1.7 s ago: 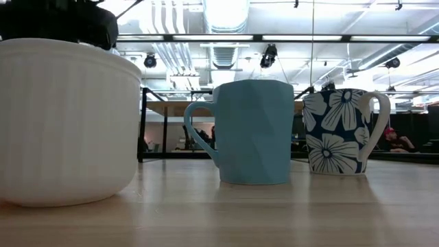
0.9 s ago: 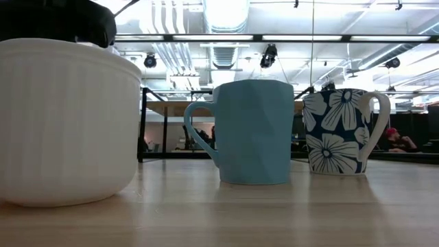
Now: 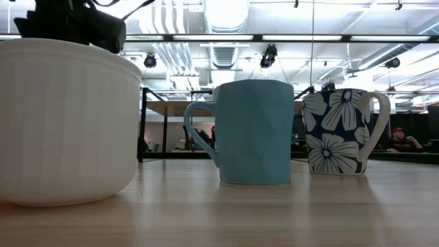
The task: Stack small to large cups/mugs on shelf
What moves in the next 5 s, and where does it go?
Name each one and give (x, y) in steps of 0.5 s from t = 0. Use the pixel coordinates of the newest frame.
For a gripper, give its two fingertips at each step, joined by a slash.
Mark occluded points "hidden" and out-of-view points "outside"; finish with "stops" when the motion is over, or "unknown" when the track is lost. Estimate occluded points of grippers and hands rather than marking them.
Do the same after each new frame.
orange mug: hidden hidden hidden hidden (130, 56) (166, 63) (178, 66) (178, 74) (178, 79) (176, 81) (175, 83)
robot's left gripper: (65, 81)/(60, 70) (67, 105)/(59, 98) (66, 106)/(63, 104) (72, 95)/(71, 95) (139, 35)/(139, 35) (163, 41)/(163, 41) (173, 40)/(173, 40) (172, 51)/(172, 51) (174, 62)/(174, 62) (170, 67)/(170, 67) (170, 67)/(170, 67)

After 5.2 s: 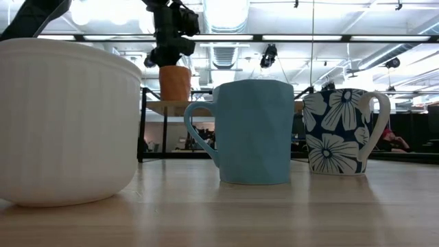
robot's left gripper: (172, 66)/(173, 66) (166, 51)/(167, 51) outside outside outside outside outside outside stops
robot's right gripper: outside outside outside outside (349, 4)/(349, 4) (350, 5)/(350, 5) outside (386, 14)/(386, 14) (375, 60)/(375, 60) (360, 44)/(360, 44) (333, 27)/(333, 27)

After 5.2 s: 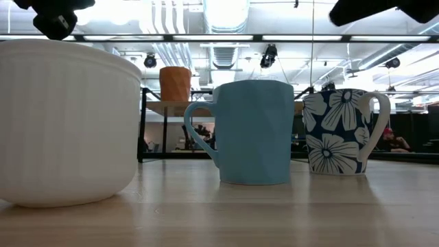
robot's right gripper: (322, 38)/(322, 38) (292, 48)/(293, 48) (247, 72)/(247, 72) (227, 81)/(227, 81) (242, 108)/(242, 108) (268, 121)/(268, 121) (210, 57)/(210, 57) (228, 40)/(228, 40) (200, 43)/(200, 43) (254, 30)/(254, 30) (299, 42)/(299, 42)

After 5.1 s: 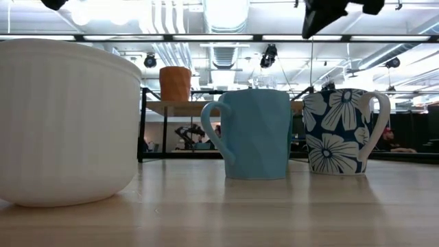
light blue mug: (252, 134) (252, 134) (252, 134) (252, 134) (252, 134) (252, 134) (252, 134) (251, 132) (247, 123) (243, 114) (242, 96)
robot's right gripper: (304, 39)/(304, 39) (305, 17)/(305, 17) (324, 9)/(324, 9) (393, 38)/(393, 38) (268, 0)/(268, 0) (254, 25)/(254, 25) (266, 54)/(260, 59) (259, 76)/(252, 80) (255, 106)/(250, 107) (254, 117)/(254, 117) (243, 73)/(243, 73)

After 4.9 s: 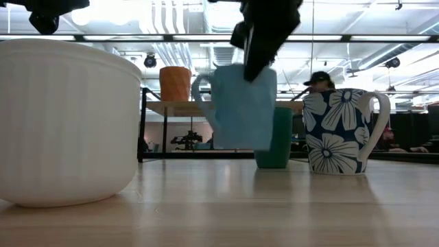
light blue mug: (239, 107) (250, 54) (247, 44) (238, 58) (232, 70) (226, 81) (230, 85) (230, 86) (230, 87) (227, 87) (224, 88)
robot's right gripper: (243, 87)/(243, 87) (254, 15)/(254, 15) (250, 28)/(250, 28) (232, 43)/(232, 43) (225, 63)/(225, 63) (227, 67)/(227, 67) (233, 73)/(233, 73) (233, 74)/(233, 74) (230, 74)/(230, 74) (227, 72)/(227, 72) (229, 62)/(229, 58)

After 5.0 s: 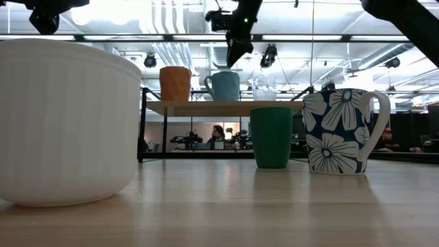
robot's left gripper: outside outside outside outside outside outside outside (75, 2)/outside outside outside outside
robot's right gripper: (229, 62)/(229, 58) (222, 8)/(223, 9) outside outside/(238, 0) outside outside outside outside outside outside outside

